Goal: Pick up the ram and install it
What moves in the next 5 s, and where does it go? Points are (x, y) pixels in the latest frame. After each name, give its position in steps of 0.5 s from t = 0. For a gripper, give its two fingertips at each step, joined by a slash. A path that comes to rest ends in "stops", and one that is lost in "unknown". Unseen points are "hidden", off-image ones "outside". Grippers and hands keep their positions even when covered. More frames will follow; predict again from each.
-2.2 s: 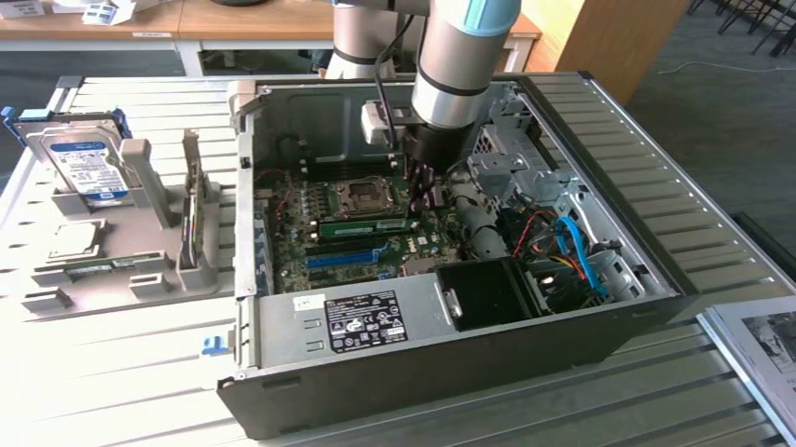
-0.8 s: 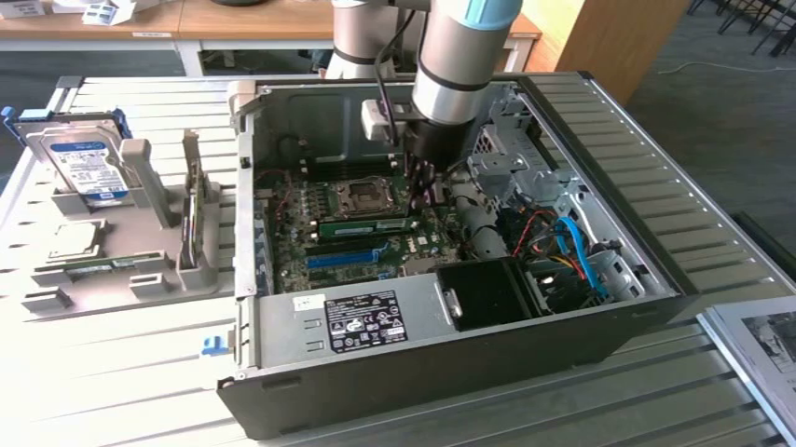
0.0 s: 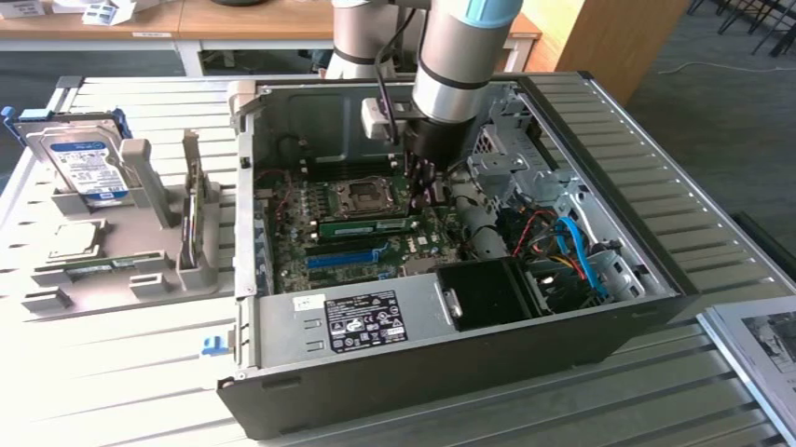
black gripper: (412, 214)/(410, 210) (412, 212)/(410, 208) (412, 211)/(410, 207) (412, 211)/(410, 207) (411, 211)/(410, 207) (408, 212)/(407, 208) (405, 212)/(403, 209) (400, 212)/(399, 209) (395, 212)/(394, 209) (392, 213)/(391, 209) (389, 214)/(387, 210)

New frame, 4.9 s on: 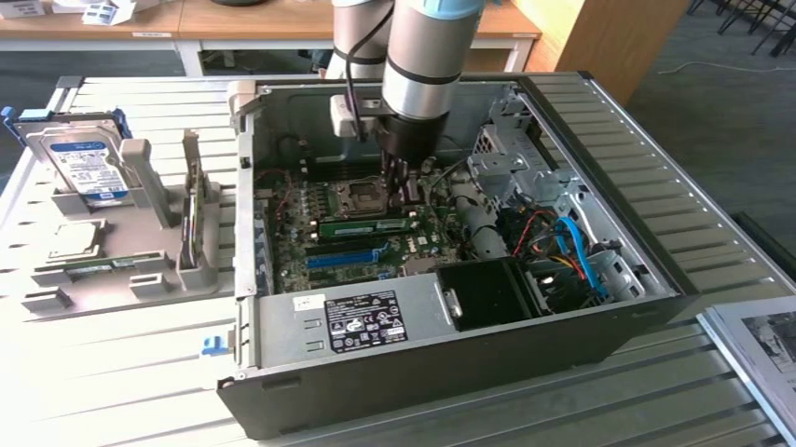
black gripper: (389, 214)/(388, 210) (386, 215)/(385, 211) (383, 216)/(381, 212) (378, 216)/(377, 212) (375, 216)/(373, 212) (371, 216)/(370, 212) (367, 216)/(366, 212) (364, 216)/(363, 213) (361, 217)/(360, 213) stops

